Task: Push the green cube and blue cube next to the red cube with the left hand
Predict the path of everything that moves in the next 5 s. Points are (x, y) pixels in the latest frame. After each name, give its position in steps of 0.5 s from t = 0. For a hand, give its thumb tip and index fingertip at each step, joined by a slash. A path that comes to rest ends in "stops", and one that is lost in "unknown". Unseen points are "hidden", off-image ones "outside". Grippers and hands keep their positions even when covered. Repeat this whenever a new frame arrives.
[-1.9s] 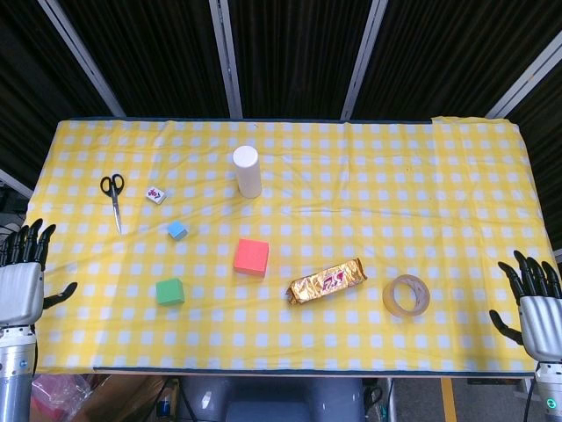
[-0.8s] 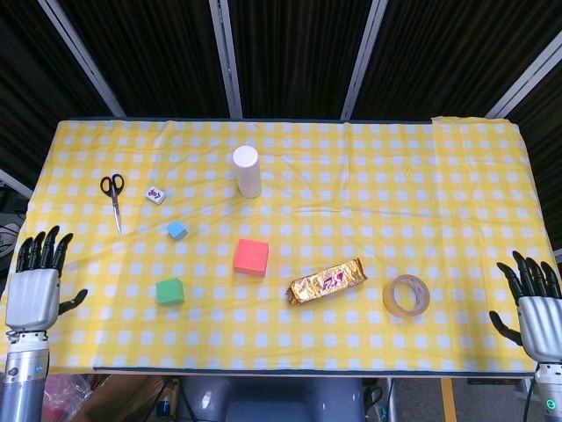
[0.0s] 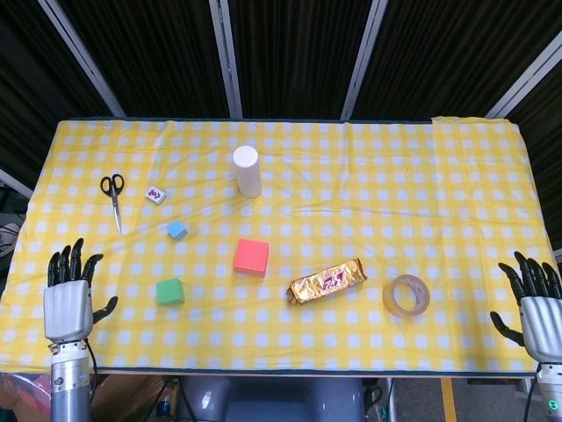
green cube: (169, 292) (169, 292) (169, 292) (169, 292) (169, 292) (169, 291) (166, 288) (173, 285) (173, 285) (178, 281) (181, 279)
left hand: (116, 298)/(102, 256) (131, 301)/(116, 260) (143, 302)/(130, 262) (153, 308)/(143, 267) (162, 306)/(152, 267) (166, 304)/(156, 265) (155, 297)/(146, 257) (174, 299)/(175, 255) (166, 297)/(165, 260) (171, 292)/(171, 259) (174, 292)/(175, 260)
right hand: (492, 313)/(500, 264) (490, 314)/(496, 264) (488, 313)/(494, 264) (488, 313)/(494, 264) (487, 313)/(494, 264) (488, 314)/(494, 265) (485, 315)/(491, 265) (481, 314)/(486, 265) stops

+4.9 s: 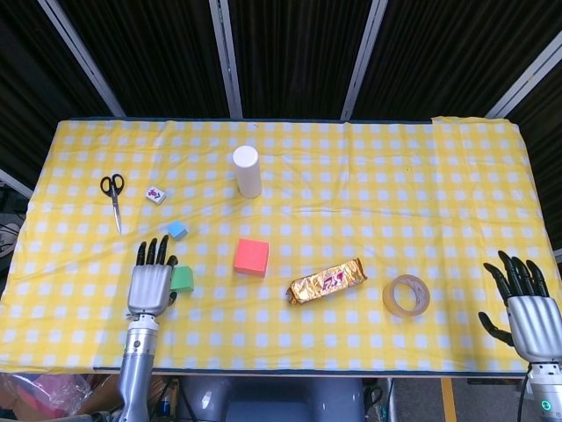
left hand: (175, 293)/(176, 260) (173, 291)/(173, 259) (173, 292)/(173, 260) (172, 291)/(172, 258) (174, 296)/(172, 260) (171, 296)/(164, 261) (182, 295)/(176, 259) (182, 292)/(177, 258) (183, 290)/(178, 258) (182, 287)/(178, 258) (183, 283)/(179, 255)

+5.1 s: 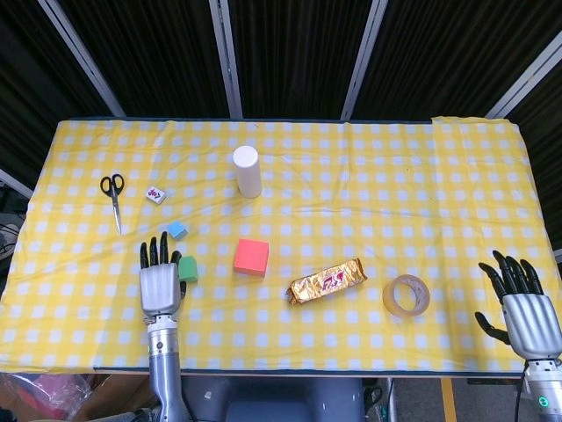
green cube: (185, 270) (191, 252) (204, 247) (216, 246) (227, 251) (229, 254) stops
left hand: (184, 282)/(179, 254) (187, 266)/(184, 236) (200, 260)/(201, 228) (212, 258)/(215, 225) (222, 263)/(227, 231) (226, 266)/(231, 234) (226, 266)/(231, 233) (229, 267)/(234, 236) stops

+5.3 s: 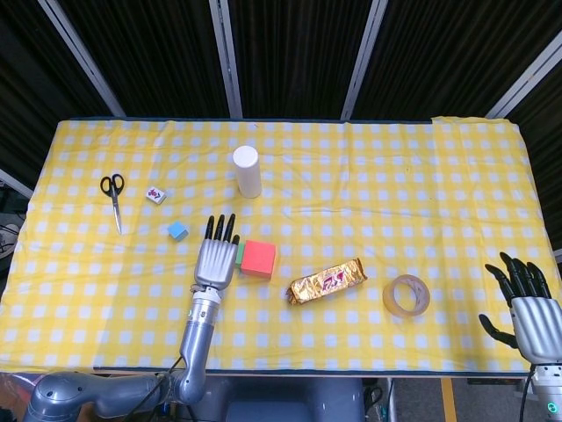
left hand: (232, 267)/(237, 236) (233, 267)/(239, 234) (227, 265)/(234, 230) (191, 257)/(196, 215) (182, 253)/(189, 211) (175, 251)/(183, 213) (171, 252)/(179, 215) (171, 252)/(179, 216) (169, 253)/(176, 219) (164, 254)/(169, 222) (160, 253)/(163, 220)

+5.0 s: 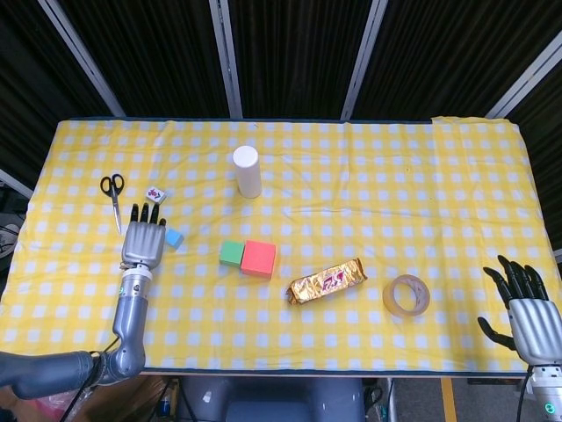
left hand: (160, 253)/(163, 220) (167, 251)/(173, 215) (178, 251)/(186, 219) (176, 250)/(181, 222) (173, 250)/(176, 224) (173, 249)/(175, 224) (172, 249)/(175, 223) (175, 249)/(177, 223) (189, 249)/(194, 223) (206, 250)/(213, 223) (217, 254)/(225, 226)

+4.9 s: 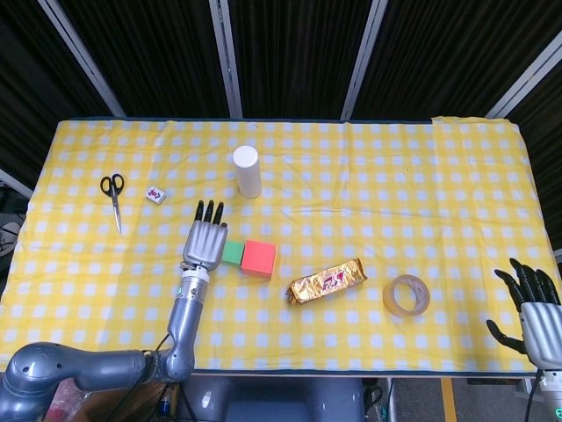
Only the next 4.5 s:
left hand: (217, 253)/(225, 225) (219, 256)/(227, 229) (220, 257)/(228, 230) (221, 258)/(229, 230) (223, 259)/(230, 231) (225, 261)/(232, 233) (225, 262)/(233, 232) (217, 262)/(226, 226) (179, 267)/(189, 221) (141, 273)/(148, 223)

